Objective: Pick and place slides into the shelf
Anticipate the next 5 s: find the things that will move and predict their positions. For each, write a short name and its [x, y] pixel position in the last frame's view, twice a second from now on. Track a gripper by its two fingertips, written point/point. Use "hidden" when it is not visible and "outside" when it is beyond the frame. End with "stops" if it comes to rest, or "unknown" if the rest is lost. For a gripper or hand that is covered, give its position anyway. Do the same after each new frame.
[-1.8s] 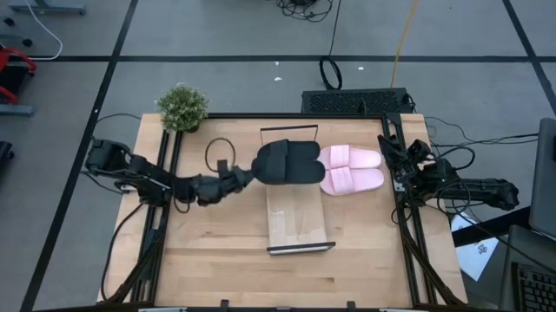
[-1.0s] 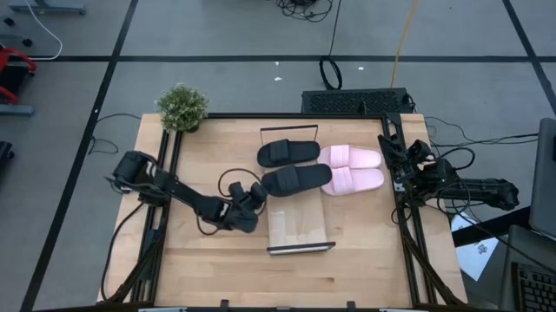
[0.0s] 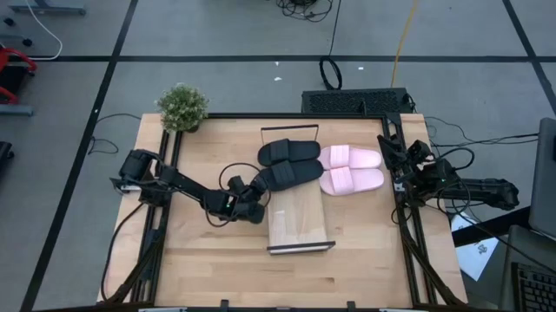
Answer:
robot's left gripper: [266, 180]/[266, 179] [266, 175]/[266, 175] [268, 170]/[268, 170] stops

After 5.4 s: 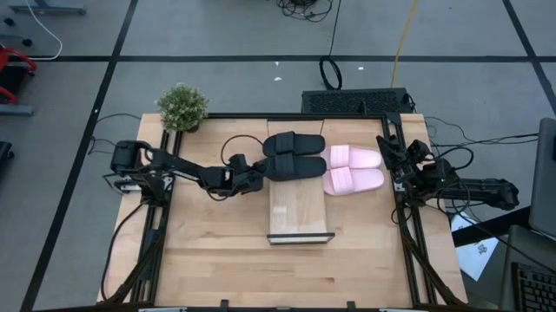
robot's left gripper: [261, 167]/[266, 164] [249, 164]/[254, 162] [241, 168]/[247, 166] stops
robot's right gripper: [380, 143]/[378, 138] [380, 143]/[378, 138] [348, 171]/[348, 167] [361, 176]/[363, 173] [356, 179]/[358, 176] [352, 183]/[355, 179] [348, 184]/[352, 180] [345, 184]/[349, 179] [344, 185]/[347, 182] [348, 187]/[348, 187] [363, 188]/[363, 188]

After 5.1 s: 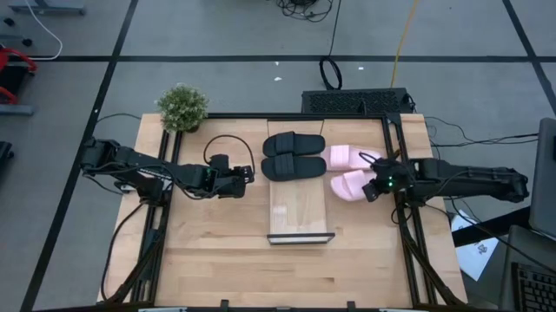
pink slide sandal: [361, 184] [361, 172] [341, 191] [329, 202] [309, 213] [300, 220] [301, 221] [303, 221] [302, 221] [300, 220] [298, 219]
robot's right gripper: [366, 186]/[366, 186] [357, 175]/[357, 175] [335, 191]/[335, 191] [323, 203]/[323, 203] [301, 214]/[301, 214] [293, 222]/[293, 222] [292, 226]/[292, 226] [293, 225]/[293, 225] [290, 226]/[290, 226] stops

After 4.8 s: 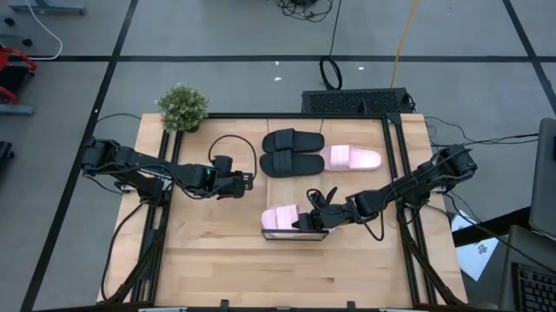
robot's right gripper: [290, 225]/[290, 225] [288, 226]/[290, 226] [288, 229]/[290, 228] [289, 228]/[290, 228] [287, 226]/[291, 226] [289, 227]/[292, 226] [297, 226]/[300, 225] [331, 191]/[335, 191] [350, 160]/[355, 158] [345, 157]/[350, 156] [345, 153]/[350, 152]

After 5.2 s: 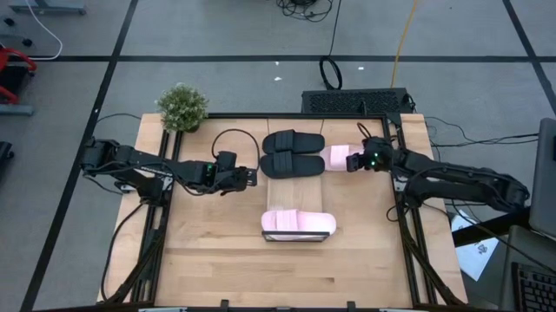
pink slide sandal: [349, 158] [349, 158] [364, 159] [358, 144] [320, 172] [302, 192] [296, 198] [297, 196] [296, 193] stops
robot's left gripper: [243, 168]/[249, 169] [244, 169]/[250, 169] [244, 170]/[250, 170] [242, 170]/[248, 171] [226, 165]/[233, 166] [219, 154]/[225, 156] stops
robot's right gripper: [344, 154]/[349, 153] [338, 158]/[339, 158] [354, 156]/[354, 156] [352, 140]/[352, 140] [314, 166]/[314, 166] [292, 186]/[292, 186] [284, 195]/[284, 195] [285, 191]/[285, 191] [284, 188]/[284, 188] stops

